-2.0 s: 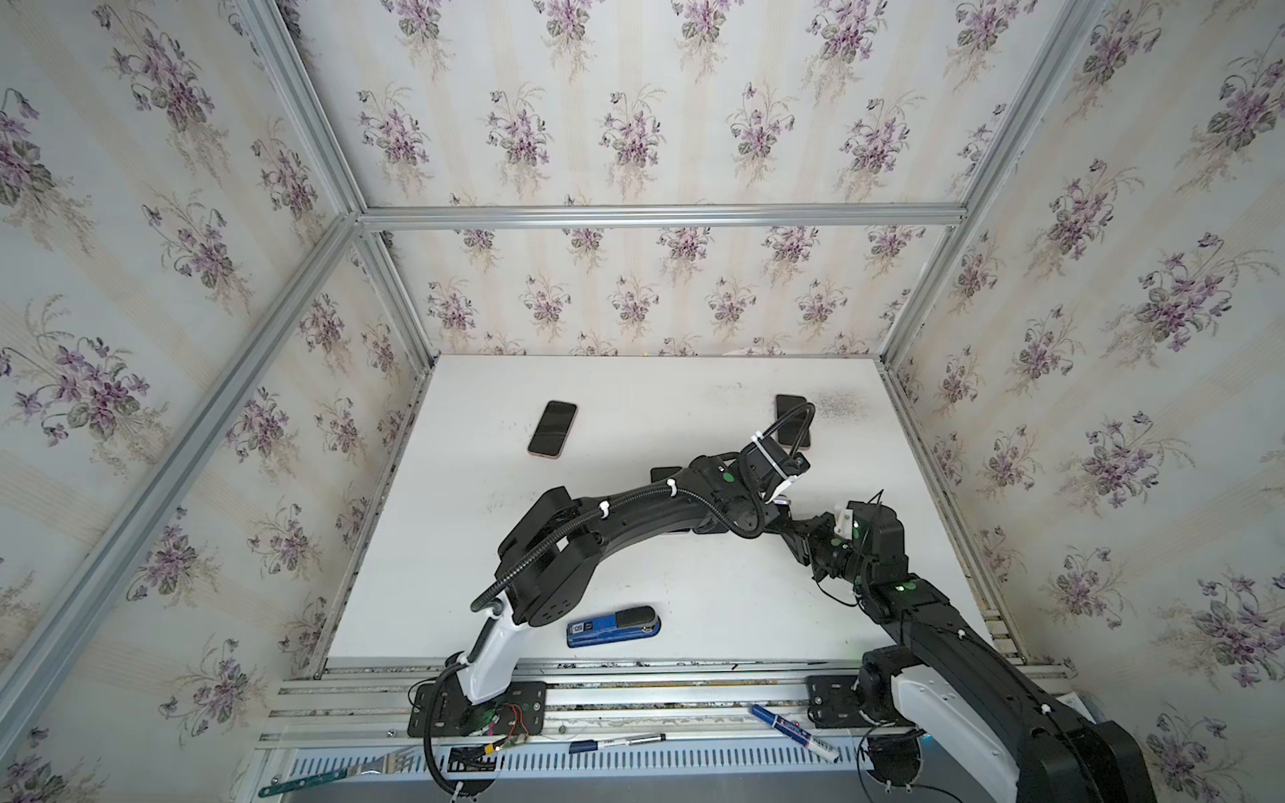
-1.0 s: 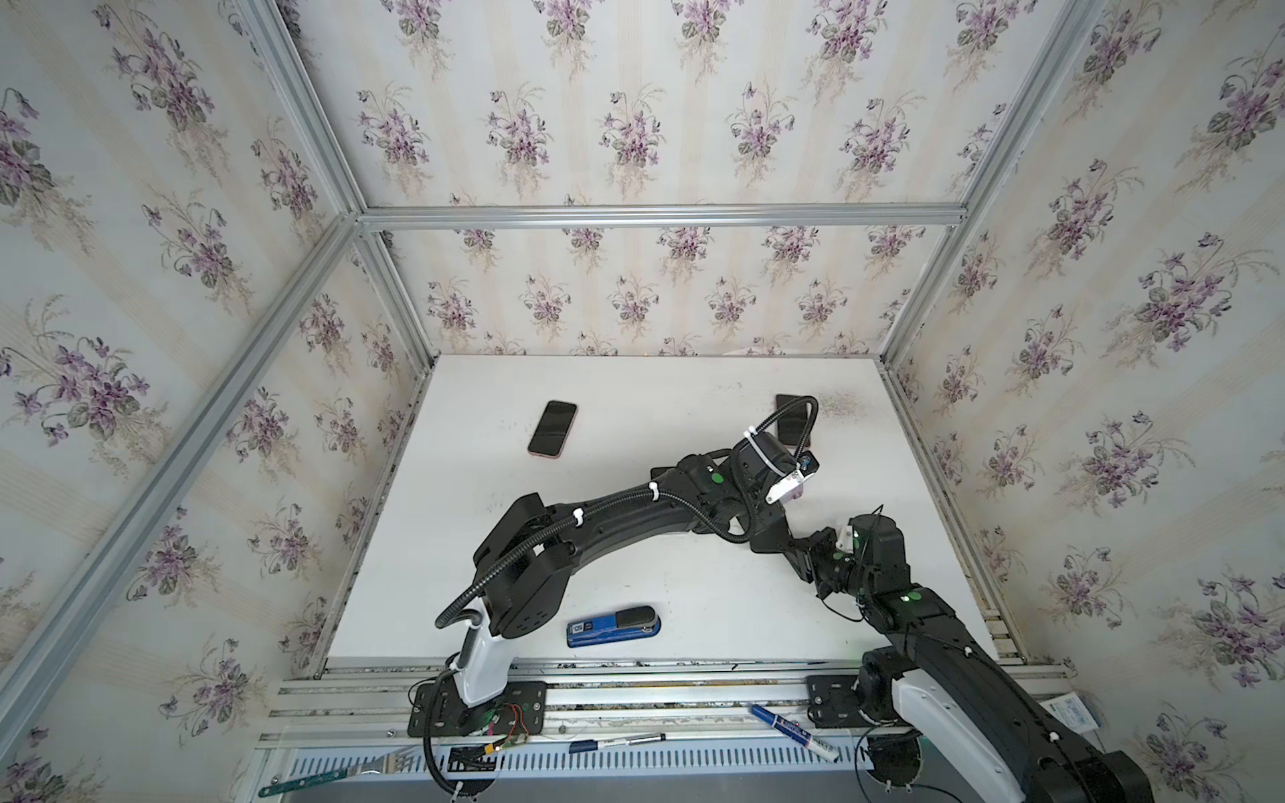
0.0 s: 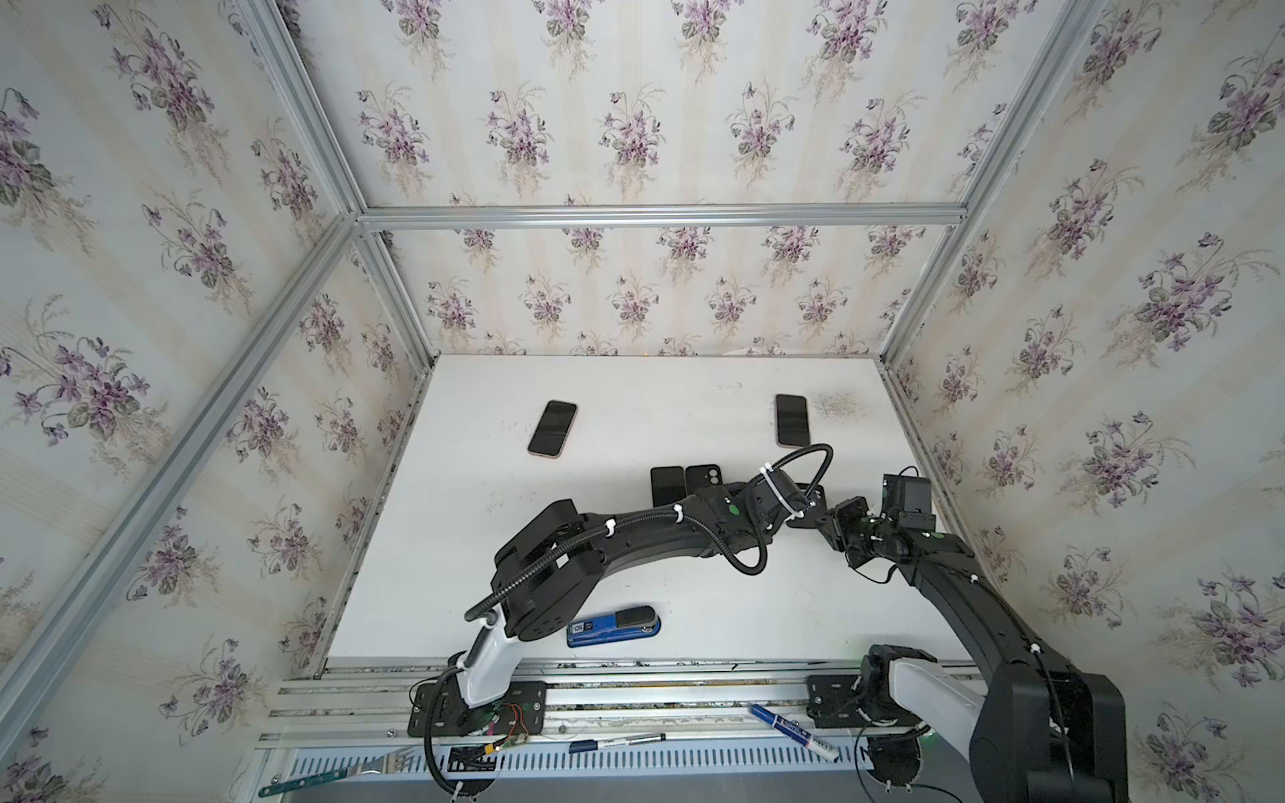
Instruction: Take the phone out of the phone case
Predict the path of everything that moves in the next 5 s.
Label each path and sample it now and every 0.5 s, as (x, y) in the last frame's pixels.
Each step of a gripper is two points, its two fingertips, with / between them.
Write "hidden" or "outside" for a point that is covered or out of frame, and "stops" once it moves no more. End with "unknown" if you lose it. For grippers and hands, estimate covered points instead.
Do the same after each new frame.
black phone: (671, 498) (671, 498) (671, 498) (671, 498) (669, 498) (655, 499) (628, 504) (616, 506) stops
black phone case: (707, 498) (707, 498) (707, 498) (707, 498) (705, 498) (691, 501) (664, 504) (653, 504) stops
black phone: (751, 506) (757, 504) (760, 502) (755, 501) (749, 499) (727, 499) (700, 502) (689, 502) stops
black phone case: (807, 506) (804, 504) (801, 502) (801, 500) (786, 493) (762, 491) (736, 496) stops
robot's left gripper: (748, 504)/(750, 508) (750, 507)/(752, 515) (742, 506)/(750, 537) (716, 454)/(749, 498) (653, 446)/(699, 478) (602, 437)/(654, 458) (585, 439)/(638, 456) (575, 442)/(628, 457) (573, 441)/(626, 456) (577, 428)/(631, 443) (571, 441)/(625, 456)
robot's right gripper: (817, 521)/(818, 525) (813, 523)/(814, 526) (815, 520)/(817, 523) (817, 529)/(819, 531) (800, 515)/(802, 517) (777, 517)/(779, 520) (748, 521)/(749, 523) (736, 519)/(742, 528) (743, 527)/(763, 549) (790, 454)/(834, 480) (775, 422)/(821, 426)

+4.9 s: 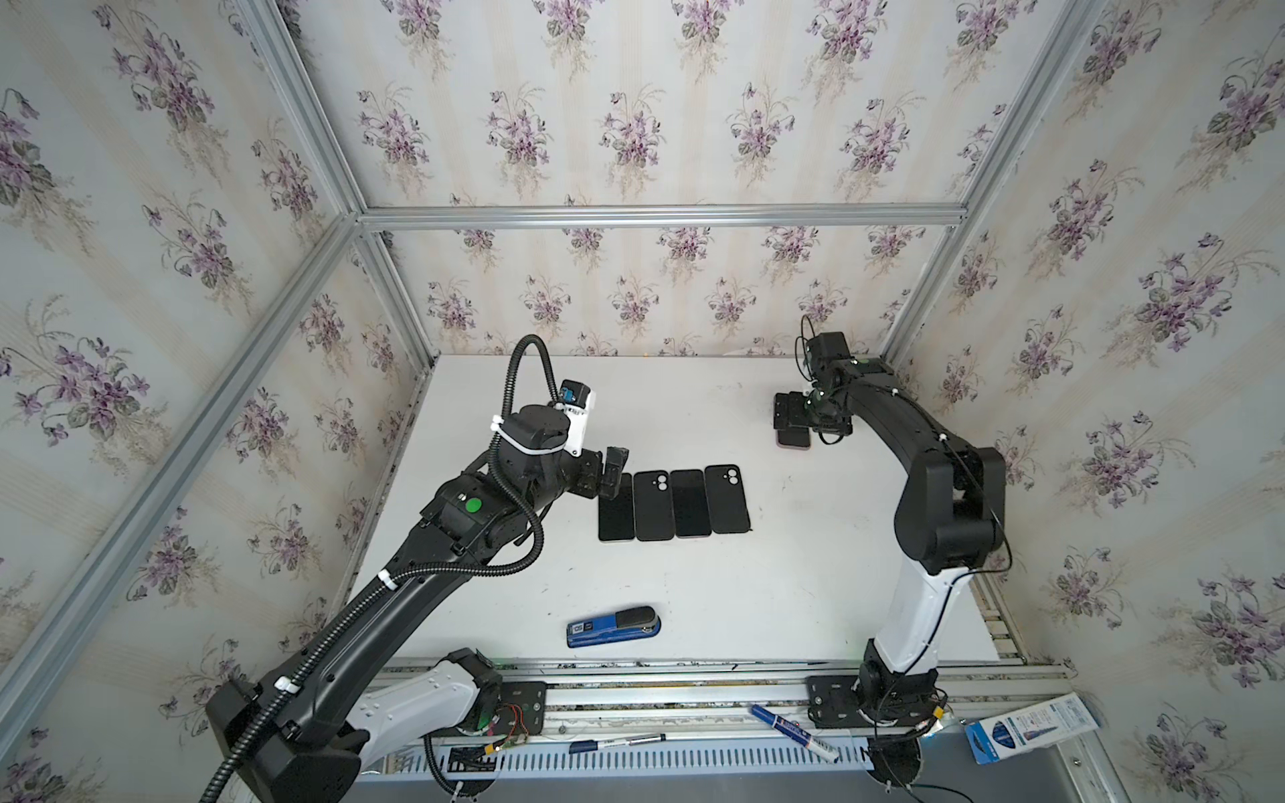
phone in pink case: (793, 420) (793, 420) (793, 420) (793, 420) (795, 422) (795, 434) (781, 442) (750, 437) (722, 435) (706, 441) (693, 445)
robot's left gripper: (571, 438)/(625, 453) (573, 442)/(626, 455) (574, 441)/(628, 453) (574, 441)/(628, 453) (575, 439)/(629, 451) (599, 438)/(650, 448) (636, 425)/(684, 429) (666, 413)/(709, 408) (675, 423)/(710, 413) (677, 425)/(698, 417) (681, 426)/(689, 423)
robot's right gripper: (778, 423)/(824, 427) (774, 432)/(817, 435) (772, 433)/(812, 436) (777, 434)/(813, 436) (781, 435)/(810, 436) (780, 448)/(813, 452) (779, 460)/(811, 468) (742, 454)/(773, 457) (705, 461)/(735, 457) (692, 471)/(722, 464) (684, 477)/(713, 467)

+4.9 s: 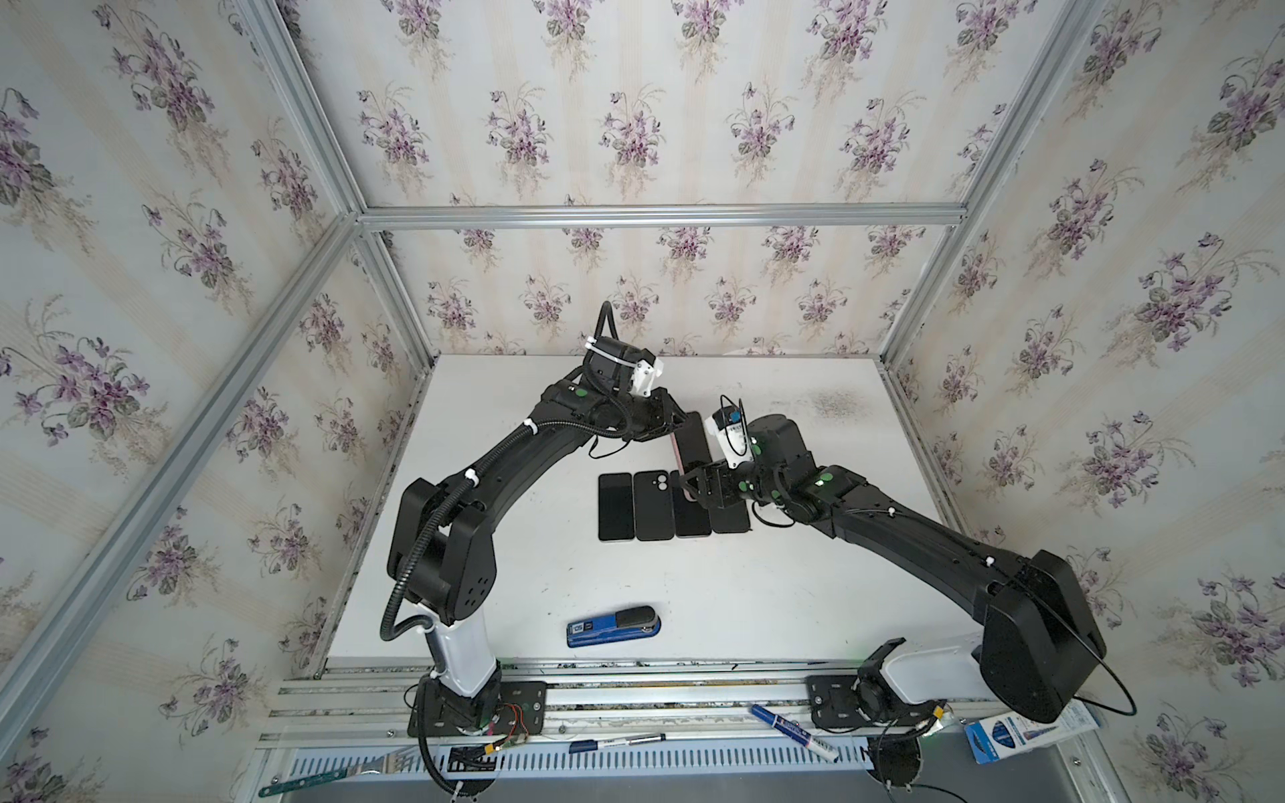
phone in pink case: (693, 446) (693, 444) (663, 395) (624, 323) (628, 305) (628, 301) (630, 296) (634, 300) (639, 311) (635, 309) (635, 361)
robot's left gripper: (680, 426)/(691, 422) (683, 426)/(686, 424) (656, 385)/(660, 384) (595, 301)/(598, 299) (592, 289)/(595, 286) (593, 286)/(595, 284) (593, 281)/(595, 279) (604, 280)/(606, 277) (607, 287)/(609, 284) (604, 276)/(606, 274) (613, 326)/(615, 329)
robot's right gripper: (684, 479)/(713, 468) (683, 477)/(713, 467) (683, 453)/(716, 442) (665, 402)/(680, 408) (655, 357)/(655, 361) (655, 346)/(653, 347) (656, 344)/(655, 344) (654, 360)/(653, 358) (636, 367)/(637, 366) (700, 372)/(708, 361) (690, 388)/(692, 370)

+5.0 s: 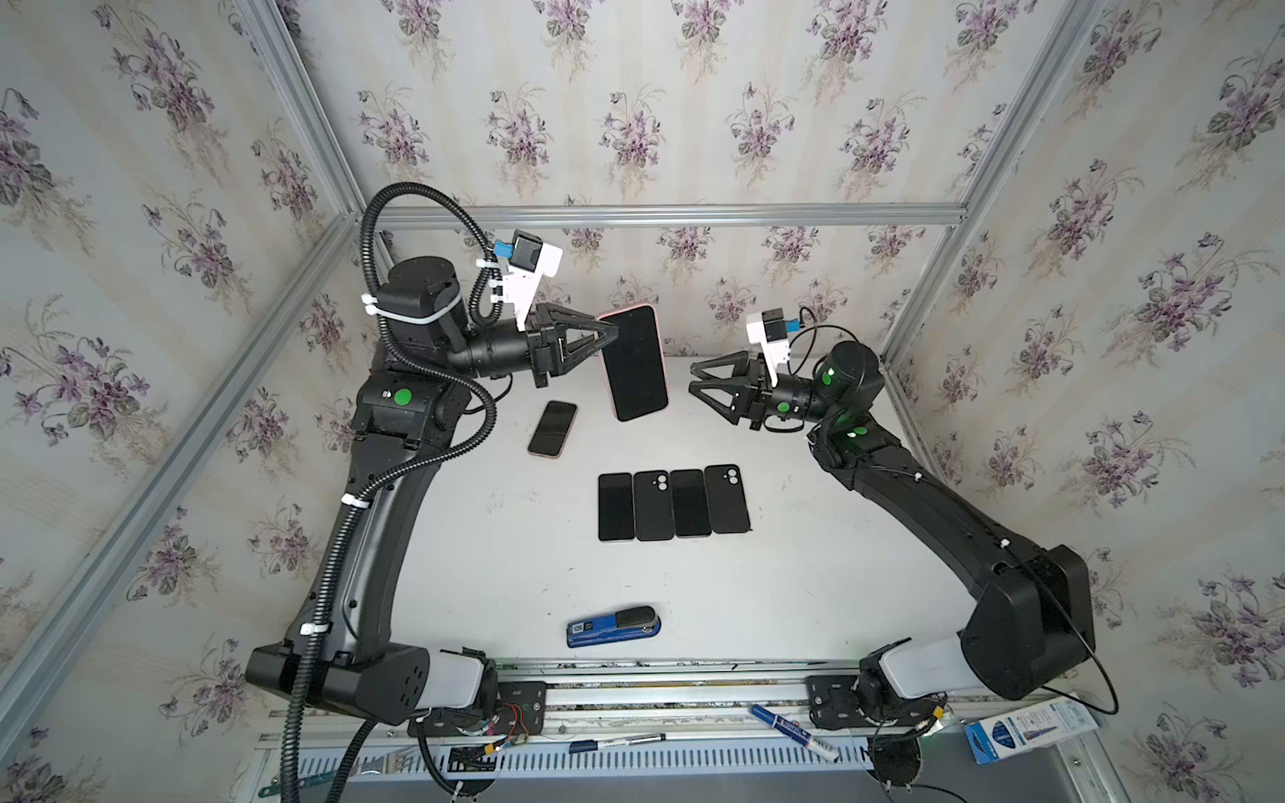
phone in pink case: (635, 361) (636, 363) (636, 363) (637, 365) (640, 371) (654, 376) (668, 380) (656, 358) stops
robot's left gripper: (613, 326)/(615, 329) (618, 328)/(619, 331) (618, 328)/(620, 331) (620, 328)/(622, 332) (630, 332)/(631, 335) (651, 336)/(651, 339) (673, 336)/(674, 338) (656, 314)/(658, 315) (627, 319)/(629, 316) stops
robot's right gripper: (690, 388)/(692, 370) (671, 410)/(669, 390) (665, 412)/(663, 399) (664, 411)/(663, 407) (661, 424)/(660, 419) (665, 435)/(663, 430) (671, 431)/(670, 425) (685, 436)/(693, 408) (698, 400)/(707, 399) (677, 403)/(680, 408) (669, 405)/(671, 410)

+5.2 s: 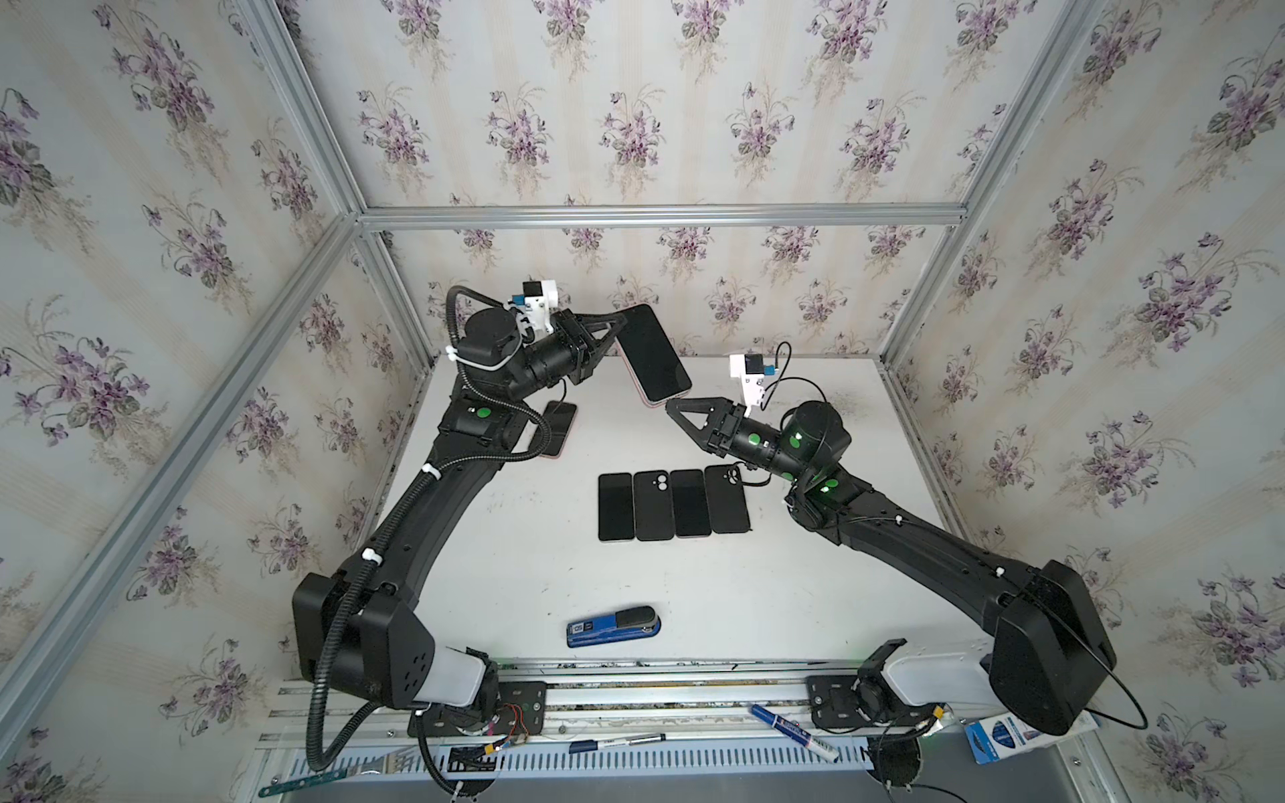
phone in pink case: (650, 353) (651, 357) (653, 361) (654, 363) (658, 376) (662, 386) (667, 394) stops
robot's left gripper: (624, 323)/(625, 319) (625, 326)/(625, 323) (626, 328)/(626, 325) (625, 330)/(626, 327) (628, 359)/(635, 336) (627, 380)/(641, 352) (608, 357)/(640, 342) (656, 395)/(692, 434) (662, 411)/(692, 452) (664, 405)/(692, 444) (664, 405)/(688, 439)
robot's right gripper: (668, 403)/(670, 408) (671, 398)/(672, 403) (676, 398)/(676, 401) (677, 399)/(677, 400) (683, 413)/(683, 415) (685, 420)/(686, 422) (689, 426)/(689, 428) stops

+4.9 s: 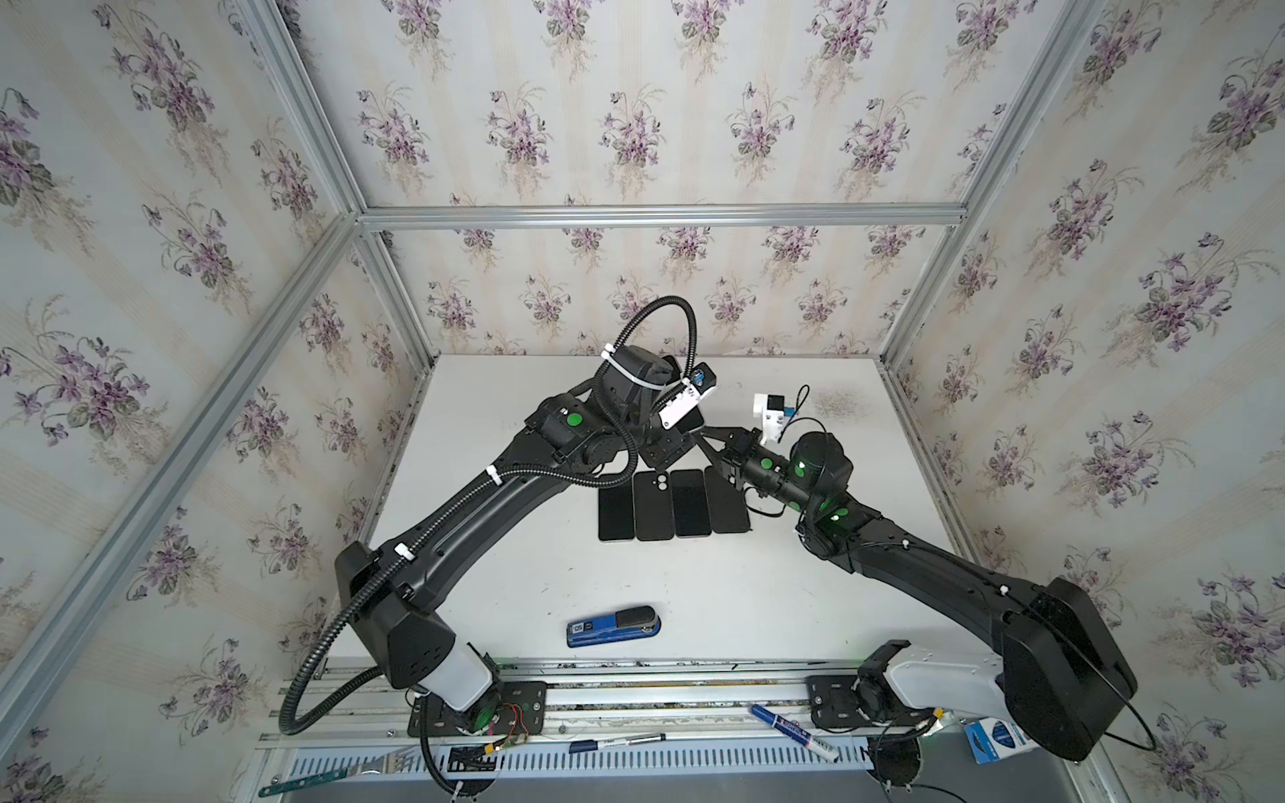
phone in pink case: (673, 399) (673, 400) (675, 405) (677, 410) (678, 416) (682, 429) (686, 448) (687, 463) (676, 458) (664, 449) (653, 447)
robot's left gripper: (663, 405)/(689, 441) (667, 406)/(685, 432) (668, 404)/(684, 428) (676, 413)/(684, 426) (678, 414)/(681, 419) (678, 412)/(680, 416) (678, 412)/(681, 416) (675, 412)/(678, 416) (646, 426)/(648, 430) (621, 440)/(623, 444) (618, 444)/(619, 448)
robot's right gripper: (693, 430)/(693, 432) (694, 430)/(695, 432) (695, 430)/(695, 432) (695, 432)/(695, 434) (694, 434)/(694, 436) (700, 452)/(701, 455) (705, 473)/(706, 476) (706, 491)/(708, 494) (708, 490)/(709, 494) (680, 461)/(681, 464) (668, 458)/(669, 461)

